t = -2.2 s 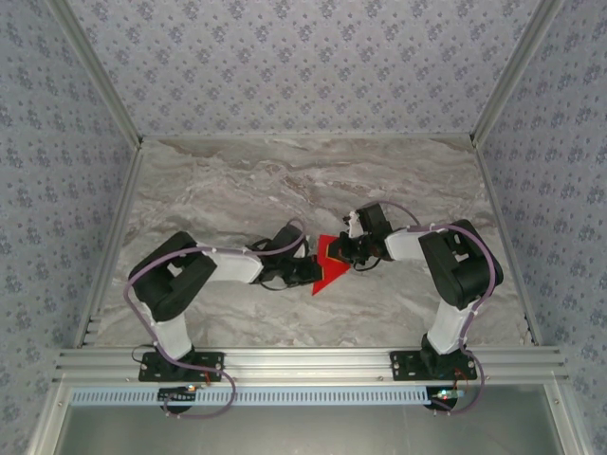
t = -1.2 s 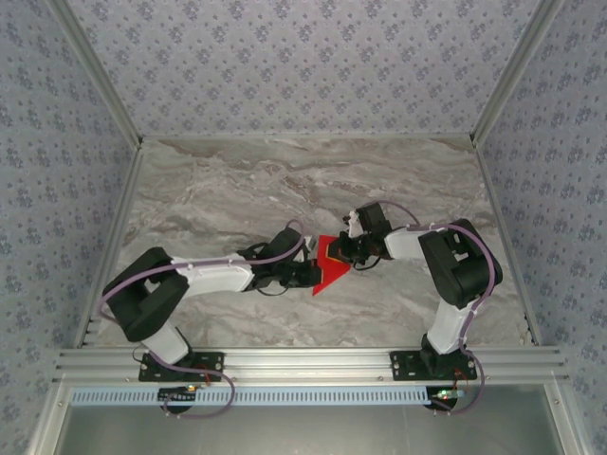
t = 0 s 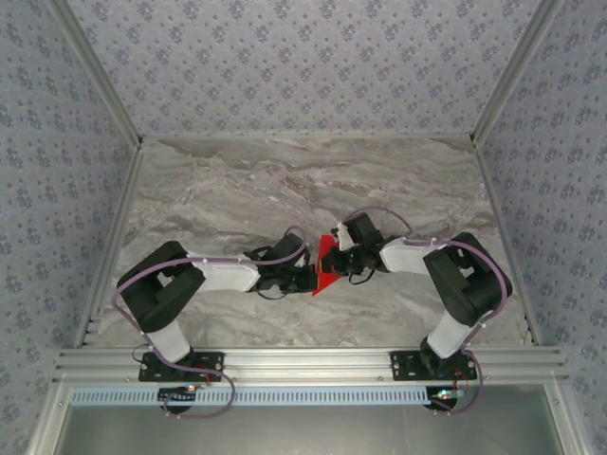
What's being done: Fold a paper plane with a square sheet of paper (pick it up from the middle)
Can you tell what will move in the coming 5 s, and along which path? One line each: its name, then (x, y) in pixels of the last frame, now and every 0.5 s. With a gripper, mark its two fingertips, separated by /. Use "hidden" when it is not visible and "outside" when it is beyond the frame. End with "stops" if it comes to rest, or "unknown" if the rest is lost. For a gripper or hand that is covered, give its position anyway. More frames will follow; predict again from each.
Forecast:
folded red paper: (331, 261) (330, 260) (330, 260) (328, 262) (328, 262) (327, 256) (322, 231) (312, 220) (300, 209) (280, 204) (257, 213)
robot's left gripper: (315, 285)/(315, 285) (314, 287)/(314, 287) (314, 288)/(314, 287) (291, 264)/(311, 259) (259, 254)/(285, 244) (258, 262)/(282, 249) (278, 255)/(295, 239) (296, 239)/(305, 222) (298, 229)/(301, 222) (288, 227)/(289, 226) (247, 228)/(248, 228)
robot's right gripper: (320, 269)/(321, 270) (328, 261)/(329, 261) (355, 226)/(355, 227) (337, 246)/(349, 253) (326, 255)/(334, 260) (321, 255)/(324, 257) (320, 214)/(321, 215) (305, 198)/(306, 199) (300, 202)/(301, 204) (307, 204)/(313, 214) (334, 207)/(354, 218)

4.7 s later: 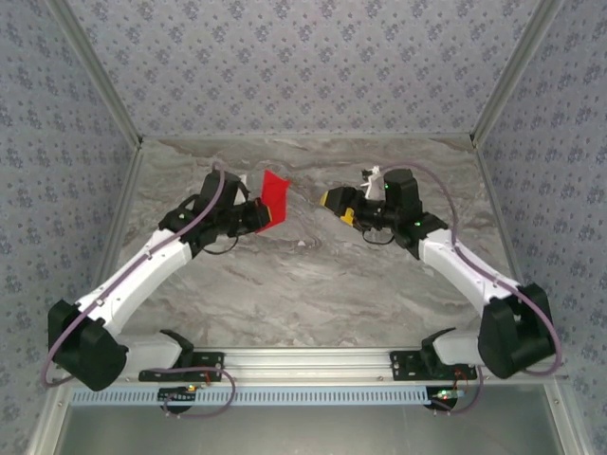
folded red paper: (272, 202) (267, 226) (275, 242) (274, 244) (274, 244) (276, 247) (295, 255) (300, 256) stops
robot's left gripper: (267, 217)/(268, 217) (248, 235)/(249, 236) (274, 246)/(295, 250) (241, 240)/(271, 229) (212, 257)/(240, 239) (211, 257)/(239, 240) (217, 257)/(244, 239) (233, 260)/(258, 242) (255, 269)/(279, 252) (273, 276)/(291, 262) (287, 269)/(296, 261)
robot's right gripper: (321, 202)/(335, 213) (340, 213)/(361, 224) (351, 220)/(374, 232) (317, 241)/(335, 244) (261, 251)/(271, 250) (265, 256)/(275, 255) (294, 272)/(301, 268) (302, 258)/(310, 258) (306, 260)/(313, 261) (310, 258)/(316, 260) (313, 256)/(318, 259)

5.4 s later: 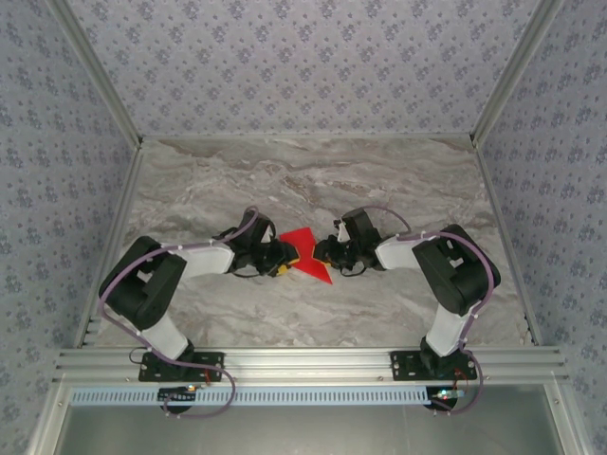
robot's left gripper: (290, 267)/(298, 259) (295, 264)/(300, 258) (299, 261)/(300, 260) (299, 262)/(300, 262) (299, 261)/(299, 261) (299, 261)/(299, 260) (299, 259)/(299, 259) (298, 258)/(298, 257) (275, 244)/(282, 236) (282, 258)/(287, 252) (290, 261)/(293, 257)
robot's right gripper: (313, 256)/(318, 259) (314, 256)/(318, 259) (311, 255)/(320, 258) (312, 248)/(338, 244) (314, 265)/(338, 246) (306, 280)/(321, 259) (305, 273)/(314, 260) (306, 264)/(310, 260) (308, 261)/(308, 260) (305, 266)/(307, 264) (302, 268)/(307, 264)

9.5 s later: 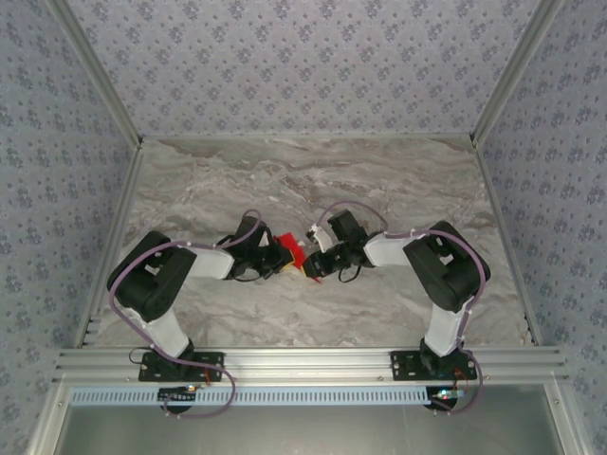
robot's right gripper: (302, 272)/(305, 271) (305, 272)/(305, 272) (305, 271)/(305, 271) (305, 271)/(305, 271) (305, 273)/(309, 273) (310, 276)/(311, 276) (312, 278)/(314, 278) (314, 277)/(317, 277) (308, 273)/(309, 273) stops

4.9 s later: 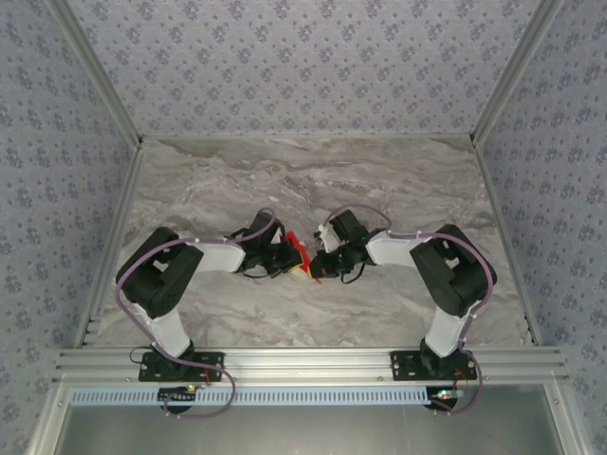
robot's left gripper: (300, 264)/(300, 263) (300, 264)/(300, 263) (300, 264)/(301, 263) (301, 264)/(301, 263) (301, 264)/(301, 263) (301, 263)/(302, 263) (302, 263)/(302, 263) (295, 255)/(298, 255) (296, 248)/(299, 248) (291, 247)/(293, 246) (288, 248)/(290, 247)
robot's right gripper: (310, 275)/(310, 275) (310, 274)/(311, 274) (323, 290)/(324, 290) (307, 270)/(307, 270) (314, 280)/(315, 280) (321, 282)/(321, 282) (309, 270)/(310, 270) stops

